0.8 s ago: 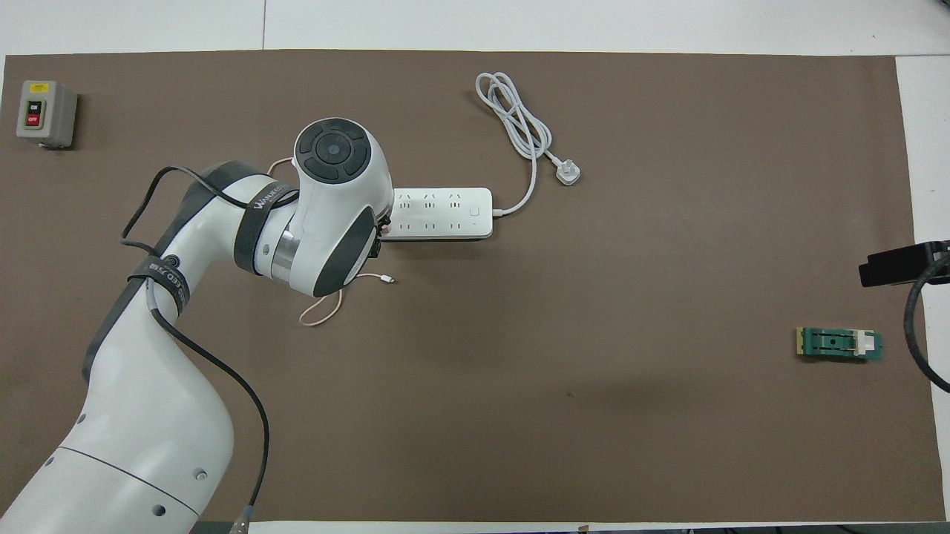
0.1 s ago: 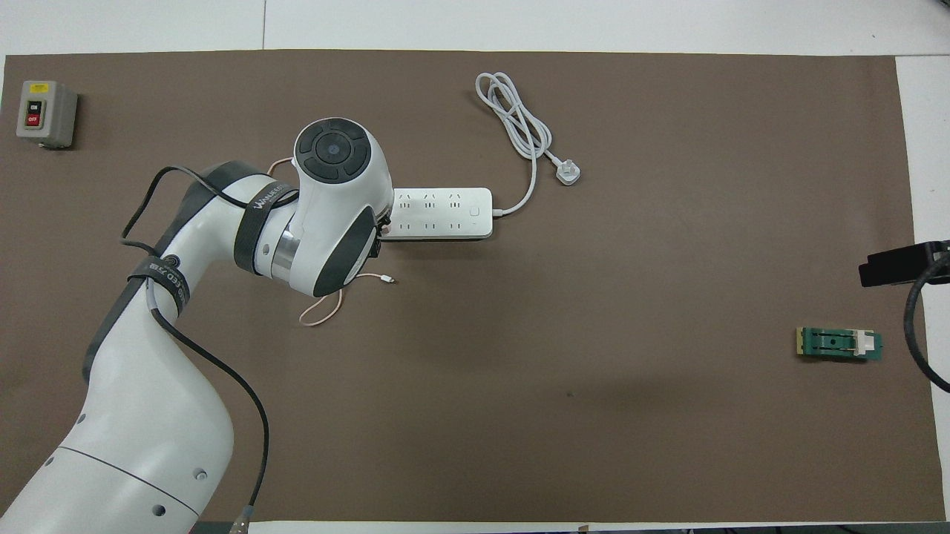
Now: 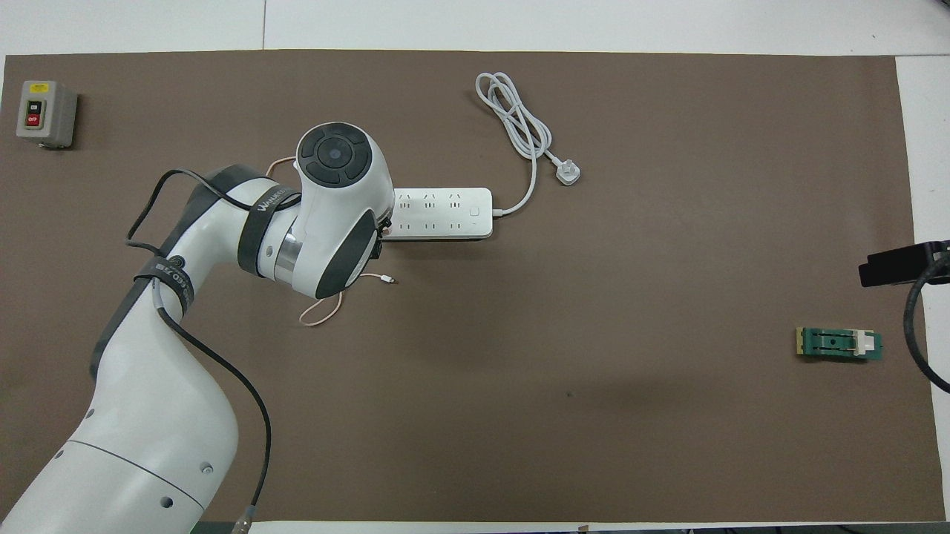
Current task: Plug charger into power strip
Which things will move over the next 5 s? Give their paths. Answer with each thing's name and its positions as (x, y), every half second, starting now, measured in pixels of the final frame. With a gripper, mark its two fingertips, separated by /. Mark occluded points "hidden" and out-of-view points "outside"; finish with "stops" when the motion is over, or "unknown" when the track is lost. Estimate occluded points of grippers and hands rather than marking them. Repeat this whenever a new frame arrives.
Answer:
robot's left gripper: (375, 216)/(375, 233) (375, 216)/(375, 233) (375, 215)/(375, 234) (375, 202)/(375, 244) (340, 188)/(339, 232) (335, 189)/(330, 236) (282, 181)/(265, 232) (191, 181)/(144, 228) (114, 195)/(37, 229) (42, 244)/outside (66, 252)/outside

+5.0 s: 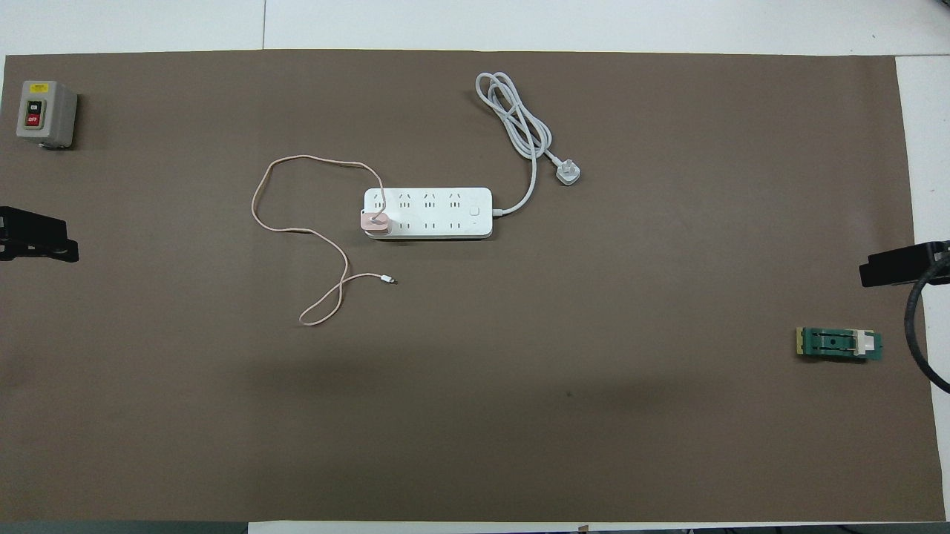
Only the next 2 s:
robot's left gripper: (66, 252)/outside (81, 258)/outside (96, 252)/(13, 263) (100, 248)/(17, 254) (104, 251)/(21, 252)

